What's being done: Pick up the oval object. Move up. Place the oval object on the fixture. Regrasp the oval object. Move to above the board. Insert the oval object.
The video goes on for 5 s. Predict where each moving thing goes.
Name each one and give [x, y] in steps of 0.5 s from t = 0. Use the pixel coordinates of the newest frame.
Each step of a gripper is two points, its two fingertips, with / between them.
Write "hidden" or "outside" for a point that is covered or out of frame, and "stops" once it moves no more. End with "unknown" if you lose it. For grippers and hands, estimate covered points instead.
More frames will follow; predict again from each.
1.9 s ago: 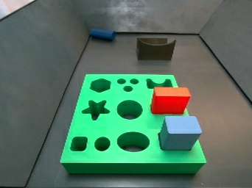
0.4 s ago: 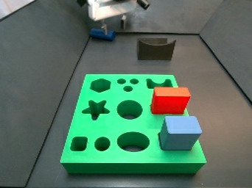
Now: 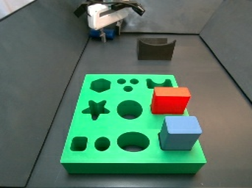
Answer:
dark blue oval peg: [103, 34] [103, 34] [102, 34] [102, 34] [101, 34] [101, 30] [101, 22] [100, 9] hidden hidden [120, 1]
gripper: [118, 35]/[105, 42] [116, 35]/[105, 42] [113, 35]/[102, 42] [109, 37]/[104, 40] [109, 38]/[104, 41] [108, 36]/[103, 39] [108, 26]/[103, 29] [108, 14]/[102, 16] outside/[101, 1] outside [126, 5]/[116, 6]

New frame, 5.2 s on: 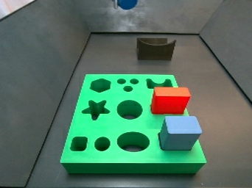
dark blue oval peg: [126, 2] [137, 4] [149, 0] [154, 1] [157, 5] [157, 22] [156, 39] [156, 41] [156, 43] stops
gripper: [131, 7]/[120, 8] [144, 9]/[132, 10] [157, 6]/[145, 6] [167, 6]/[155, 6] [167, 6]/[155, 6] [164, 26]/[153, 26] [162, 45]/[152, 45] [169, 45]/[146, 44] [174, 26]/[149, 25] [179, 11]/[151, 9] [181, 2]/outside

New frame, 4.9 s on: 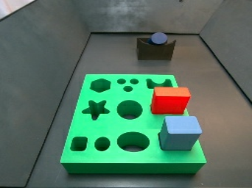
dark blue oval peg: [156, 43] [156, 43] [156, 43] [156, 43] [156, 43] [156, 43] [156, 43] [156, 43] [156, 43] [158, 36] [160, 26]
gripper: [181, 1]/outside [180, 2]/outside [179, 2]/outside outside outside outside [170, 11]/[144, 10] [167, 28]/[143, 28] [166, 41]/[143, 41] [166, 42]/[144, 42] [163, 33]/[153, 33]

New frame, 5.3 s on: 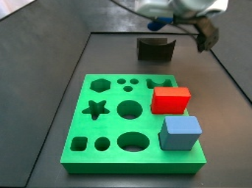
dark blue oval peg: [161, 21] [165, 4] hidden hidden hidden hidden hidden [120, 7] [123, 42] [128, 76] [131, 106]
gripper: [166, 23]/[156, 22] [174, 2]/[162, 1] outside outside outside outside outside outside [143, 36]/[117, 34] [140, 76]/[114, 75] [148, 105]/[124, 104]

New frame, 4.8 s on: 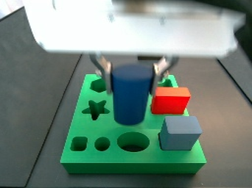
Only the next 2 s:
dark blue oval peg: [131, 94] [131, 124] [132, 126] [139, 122] [133, 120]
gripper: [144, 93]/[120, 92] [144, 120]/[119, 119] [146, 123]/[120, 124] [154, 117]/[130, 118] [151, 112]/[127, 114]

